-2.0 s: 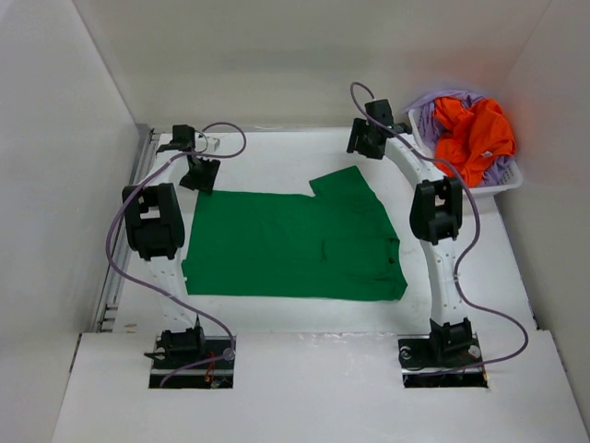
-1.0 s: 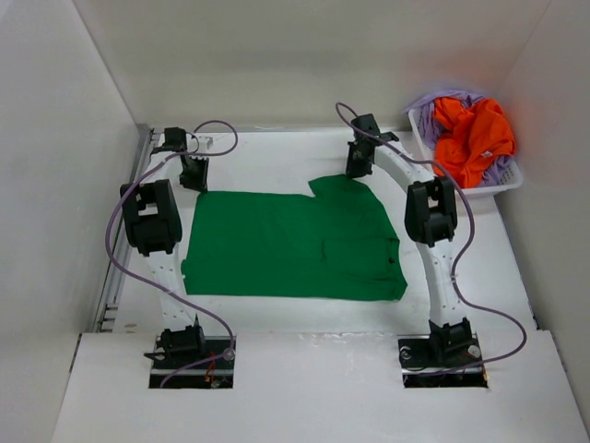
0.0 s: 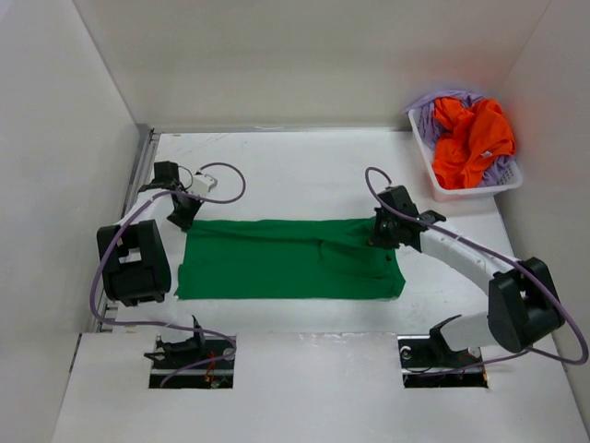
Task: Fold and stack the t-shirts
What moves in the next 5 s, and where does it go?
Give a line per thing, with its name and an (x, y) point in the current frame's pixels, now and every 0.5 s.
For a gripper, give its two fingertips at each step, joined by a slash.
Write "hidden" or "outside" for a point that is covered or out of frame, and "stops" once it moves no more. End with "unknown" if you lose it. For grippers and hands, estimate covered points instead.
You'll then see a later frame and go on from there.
green t-shirt: (291, 259) (290, 256) (288, 247) (290, 257) stops
robot's left gripper: (188, 224)/(190, 226) (189, 218)/(191, 220) (195, 186)/(198, 188) (195, 216)/(199, 219) (189, 231)/(199, 240) (192, 235)/(199, 246) (193, 241)/(194, 244) (185, 229)/(187, 232) (185, 234)/(188, 239) (183, 232)/(188, 241) (182, 228)/(190, 239)
robot's right gripper: (369, 242)/(369, 242) (371, 244)/(371, 244) (376, 202)/(376, 202) (377, 240)/(377, 240) (375, 243)/(375, 243) (374, 243)/(374, 243) (374, 245)/(374, 245) (377, 239)/(377, 239) (377, 253)/(381, 254) (359, 225)/(369, 226) (332, 226)/(344, 226)

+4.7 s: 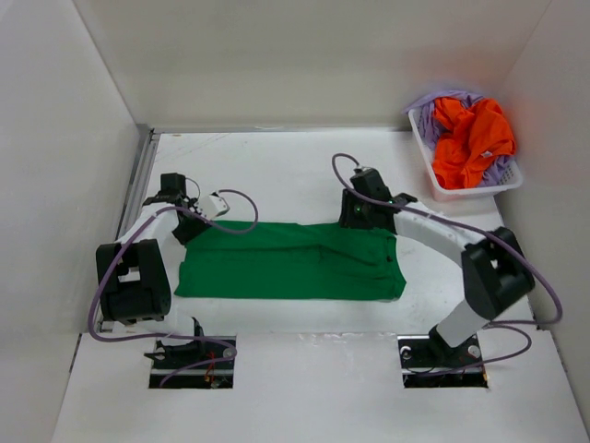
robot's left gripper: (182, 228)/(189, 238) (182, 228)/(190, 239) (181, 228)/(189, 239) (186, 222)/(195, 235) (220, 211)/(226, 226) (238, 219)/(243, 235) (255, 226)/(258, 243) (263, 224)/(265, 241) (187, 210)/(199, 226) (178, 212)/(189, 223) (171, 220)/(177, 226)
robot's right gripper: (340, 222)/(352, 223) (333, 232)/(341, 232) (326, 243)/(328, 243) (318, 276)/(325, 275) (361, 237)/(371, 239) (358, 240)/(369, 242) (366, 266)/(367, 266) (372, 277)/(378, 279) (385, 233)/(401, 240) (381, 225)/(391, 228) (378, 207)/(378, 207)

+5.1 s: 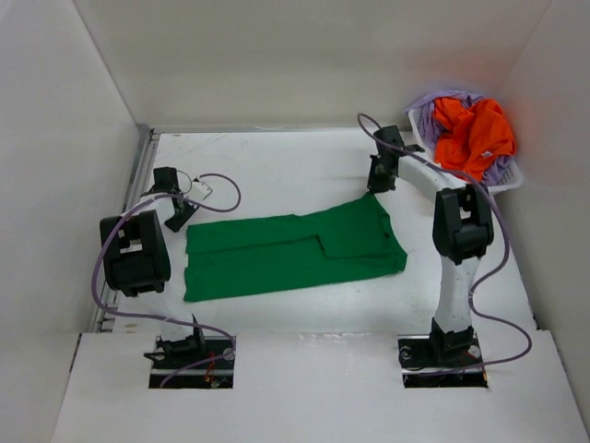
green t-shirt: (294, 250) (295, 245) (295, 245) (295, 245) (295, 245) (295, 245) (290, 241) (297, 221) (307, 211) stops
robot's left gripper: (169, 222)/(175, 227) (167, 225)/(179, 234) (170, 224)/(182, 234) (183, 228)/(186, 231) (180, 228)/(185, 233) (177, 228)/(189, 237) (167, 227)/(180, 235) (180, 224)/(193, 232) (208, 221)/(219, 231) (215, 231)/(227, 239) (205, 220)/(220, 225)
robot's right gripper: (373, 192)/(373, 192) (368, 173)/(379, 175) (367, 223)/(376, 225) (379, 235)/(383, 237) (387, 235)/(398, 244) (393, 248)/(398, 253) (390, 223)/(390, 223) (377, 156)/(377, 156) (378, 163)/(395, 170) (309, 256)/(327, 258) (291, 276)/(307, 280)

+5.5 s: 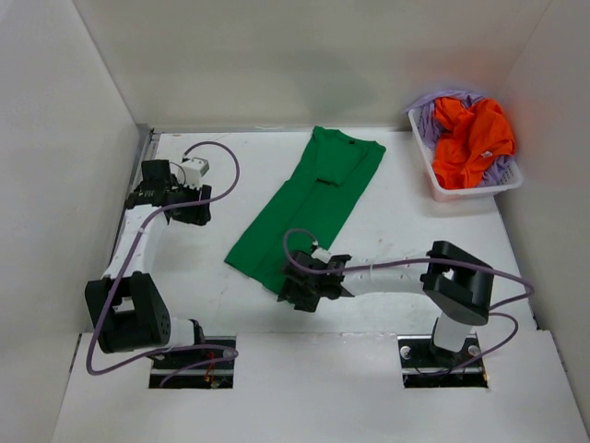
green t-shirt: (307, 211) (312, 215) (318, 219) (324, 222) (327, 223) (328, 228) (326, 233) (326, 222) (327, 210) stops
robot's left gripper: (194, 213)/(210, 217) (198, 216)/(214, 221) (221, 229)/(231, 246) (254, 272)/(245, 288) (267, 273)/(258, 284) (278, 302)/(276, 304) (279, 312)/(277, 315) (287, 257)/(287, 260) (292, 219)/(292, 221) (294, 214)/(295, 217) (276, 183)/(284, 195)
robot's right gripper: (280, 298)/(295, 305) (287, 290)/(293, 295) (310, 301)/(310, 301) (331, 309)/(331, 309) (339, 309)/(339, 309) (347, 312)/(347, 312) (355, 322)/(355, 322) (362, 266)/(362, 266) (361, 235)/(361, 235) (358, 223)/(360, 224) (363, 188)/(371, 193)

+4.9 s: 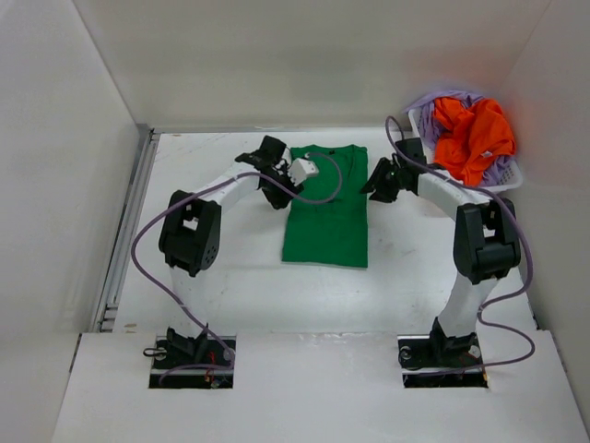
green t-shirt: (327, 207) (327, 207) (327, 207) (327, 207) (328, 209) (326, 221) (320, 246) (317, 253) (318, 243) (319, 238) (319, 236)
robot's left gripper: (281, 197)/(286, 206) (284, 211)/(287, 230) (288, 247)/(287, 266) (291, 252)/(291, 259) (291, 253)/(291, 258) (286, 262)/(286, 266) (268, 304)/(267, 309) (276, 239)/(277, 242) (286, 205)/(288, 208) (286, 197)/(290, 202) (266, 162)/(277, 171)
robot's right gripper: (361, 192)/(369, 197) (360, 218)/(375, 225) (351, 254)/(366, 261) (351, 255)/(363, 263) (355, 265)/(362, 269) (359, 274)/(359, 274) (355, 325)/(355, 325) (362, 258)/(362, 258) (363, 226)/(363, 226) (360, 216)/(361, 217) (365, 190)/(370, 193)

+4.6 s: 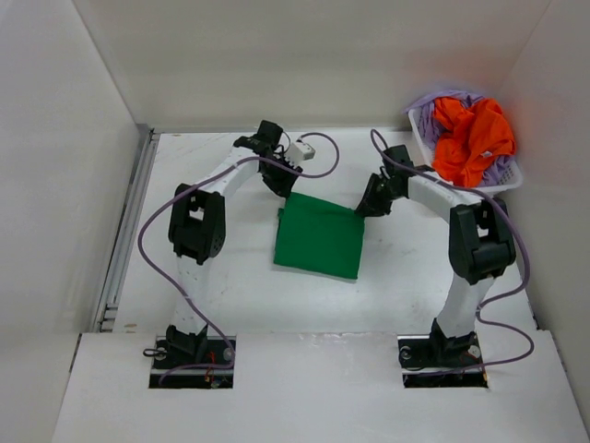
green t-shirt: (319, 236) (319, 236) (317, 235) (316, 234) (303, 227) (270, 209) (231, 187) (208, 174) (187, 163) (175, 157) (174, 158)
robot's left gripper: (284, 191)/(289, 196) (269, 166)/(281, 176) (286, 197)/(296, 205) (269, 181)/(294, 198) (273, 226)/(293, 236) (281, 230)/(283, 231) (200, 185)/(203, 185) (158, 159)/(161, 160) (143, 160)/(148, 160) (120, 141)/(145, 142) (155, 110)/(184, 117)
robot's right gripper: (357, 212)/(362, 215) (368, 191)/(370, 192) (354, 210)/(354, 210) (357, 197)/(361, 199) (361, 232)/(368, 234) (386, 218)/(392, 222) (388, 208)/(394, 212) (374, 205)/(382, 208) (373, 199)/(381, 202) (412, 158)/(429, 167) (478, 136)/(501, 155)

